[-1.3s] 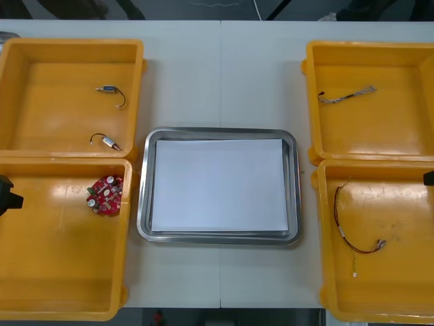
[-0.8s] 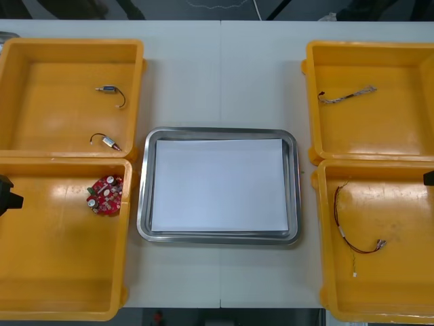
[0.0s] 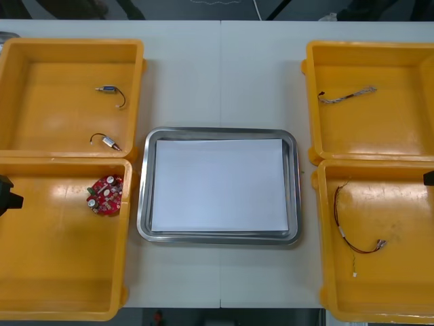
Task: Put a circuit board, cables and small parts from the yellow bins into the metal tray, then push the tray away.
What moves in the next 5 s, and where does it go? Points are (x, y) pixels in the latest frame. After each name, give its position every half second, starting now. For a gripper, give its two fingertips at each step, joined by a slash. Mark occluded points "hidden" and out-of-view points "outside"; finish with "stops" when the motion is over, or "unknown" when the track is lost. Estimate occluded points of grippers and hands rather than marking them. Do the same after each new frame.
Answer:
robot's left gripper: (19, 204)/outside (19, 204)/outside (19, 204)/outside (19, 204)/outside (19, 204)/outside (30, 212)/(3, 212) (58, 198)/(35, 197) (87, 193)/(66, 192) (97, 198)/(77, 196) (99, 203)/(79, 201) (98, 202)/(89, 201)
robot's right gripper: (424, 181)/outside (424, 181)/outside (424, 181)/outside (424, 181)/outside (424, 181)/outside (416, 189)/outside (386, 230)/(411, 227) (360, 230)/(382, 223) (342, 237)/(362, 230) (340, 241)/(360, 234) (337, 241)/(356, 234)

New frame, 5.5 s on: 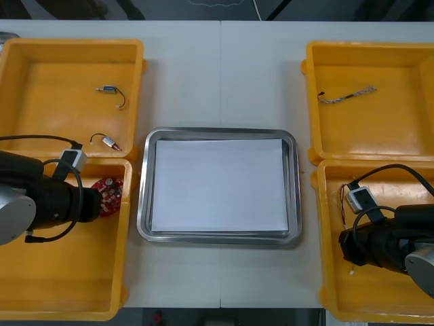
red round circuit board: (105, 197) (89, 195) (104, 195) (139, 195) (174, 196) (178, 200) stops
red, black and yellow cable: (355, 234) (384, 229) (402, 220) (412, 207) (422, 195) (422, 194) (419, 191) (366, 186) (307, 184) (272, 191) (242, 200)
robot's left gripper: (96, 204)/(90, 203) (70, 199)/(63, 199) (85, 195)/(78, 192) (144, 193)/(137, 192) (171, 200)/(164, 199) (176, 207)/(160, 204) (175, 205)/(153, 200) (135, 163)/(110, 165) (107, 130)/(83, 137) (96, 107)/(74, 116) (95, 86)/(76, 98)
robot's right gripper: (347, 238)/(348, 238) (373, 234)/(373, 234) (414, 232)/(414, 231) (429, 206)/(429, 206) (427, 199)/(427, 198) (424, 201)/(424, 201) (424, 200)/(424, 199) (371, 183)/(371, 183) (290, 182)/(290, 182) (250, 178)/(250, 178) (246, 197)/(246, 197)

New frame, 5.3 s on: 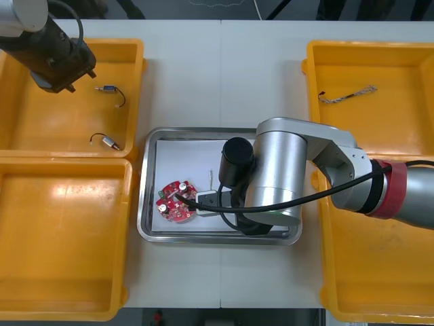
small blue solenoid with wire: (111, 92) (111, 92) (109, 92) (107, 92) (104, 92) (87, 82) (110, 100) (133, 122) (157, 150) (167, 160) (169, 162)
robot's left gripper: (93, 77)/(76, 90) (106, 75)/(91, 88) (112, 83)/(97, 94) (115, 87)/(101, 96) (111, 90)/(106, 94) (94, 79)/(88, 82) (118, 86)/(111, 88) (151, 120)/(144, 120) (169, 150)/(162, 149) (181, 155)/(163, 155) (180, 148)/(158, 148)
robot's right gripper: (244, 211)/(244, 210) (247, 215)/(247, 215) (250, 227)/(248, 205) (252, 205)/(253, 183) (274, 152)/(279, 128) (321, 109)/(336, 88) (366, 88)/(390, 77) (366, 87)/(391, 88) (356, 67)/(378, 77) (354, 59)/(373, 72) (347, 65)/(360, 82)

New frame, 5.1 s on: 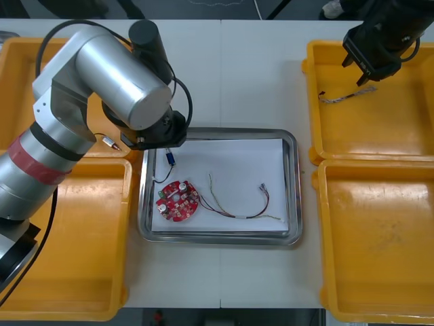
small silver solenoid with wire: (107, 141) (107, 141) (107, 141) (107, 141) (107, 141) (107, 141) (107, 141) (108, 139) (108, 138) (101, 123) (88, 105)
gray twisted cable: (347, 96) (347, 96) (347, 96) (347, 97) (348, 99) (351, 98) (349, 85) (327, 87) (305, 88) (284, 128) (262, 144)
robot's left gripper: (175, 143)/(153, 145) (141, 115)/(119, 124) (108, 105)/(87, 117) (106, 110)/(89, 125) (111, 125)/(94, 138) (121, 128)/(105, 140) (123, 131)/(107, 143) (125, 137)/(109, 148) (120, 141)/(116, 144) (109, 127)/(104, 130) (95, 107)/(90, 110)
robot's right gripper: (344, 70)/(357, 86) (337, 82)/(348, 98) (337, 92)/(347, 108) (338, 100)/(348, 115) (343, 108)/(343, 108) (346, 105)/(346, 105) (356, 85)/(356, 86) (349, 56)/(350, 57) (307, 88)/(308, 88) (289, 130)/(290, 130) (266, 138)/(267, 137)

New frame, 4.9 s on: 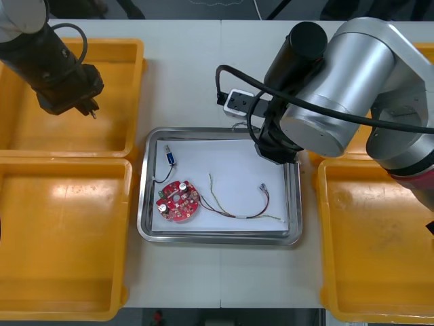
small silver solenoid with wire: (88, 108) (89, 94) (91, 99) (92, 100) (97, 101) (134, 114) (181, 141) (195, 150) stops
gray twisted cable: (264, 142) (251, 152) (250, 158) stops
robot's left gripper: (96, 111)/(91, 114) (96, 97)/(90, 99) (98, 102)/(91, 103) (98, 102)/(91, 103) (98, 101)/(91, 102) (141, 118)/(134, 117) (188, 147)/(182, 147) (202, 158)/(196, 158) (209, 162)/(189, 159) (203, 146)/(179, 144) (166, 123)/(141, 125)
robot's right gripper: (271, 136)/(271, 136) (252, 149)/(252, 149) (249, 157)/(250, 157) (251, 165)/(253, 146) (265, 167)/(268, 145) (263, 125)/(275, 102) (295, 112)/(315, 97) (352, 127)/(376, 118) (397, 149)/(423, 146) (414, 182)/outside (412, 188)/outside

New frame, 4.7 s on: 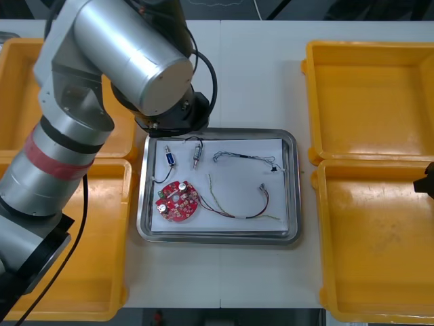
red round circuit board: (178, 201) (178, 201) (178, 201) (178, 201) (178, 201) (178, 201) (178, 201) (178, 201) (176, 201) (176, 200) (178, 184)
red, black and yellow cable: (237, 206) (237, 206) (237, 206) (237, 206) (237, 206) (237, 206) (237, 206) (237, 206) (237, 205) (236, 202) (238, 187)
small blue solenoid with wire: (169, 162) (169, 162) (169, 162) (169, 162) (169, 162) (169, 162) (169, 162) (169, 162) (167, 162) (165, 161) (168, 146)
small silver solenoid with wire: (197, 152) (197, 152) (197, 152) (197, 152) (197, 152) (197, 152) (197, 152) (196, 152) (195, 152) (193, 150) (196, 136)
gray twisted cable: (249, 159) (249, 159) (249, 159) (249, 159) (249, 159) (249, 159) (249, 159) (249, 159) (247, 157) (245, 155) (247, 142)
metal tray lined with white paper: (220, 186) (220, 186) (220, 186) (220, 186) (220, 186) (220, 186) (220, 186) (220, 186) (219, 185) (218, 183) (219, 167)
robot's left gripper: (196, 128)/(171, 128) (140, 121)/(115, 124) (80, 130)/(55, 130) (45, 152)/(19, 152) (39, 180)/(13, 181) (28, 188)/(1, 189) stops
robot's right gripper: (415, 188)/outside (407, 187)/(431, 184) (340, 180)/(358, 165) (280, 196)/(293, 174) (239, 222)/(245, 197) (229, 244)/(229, 219) (225, 252)/(224, 228) (220, 254)/(219, 230) (221, 251)/(220, 233) (220, 239)/(220, 231) (219, 228)/(219, 221)

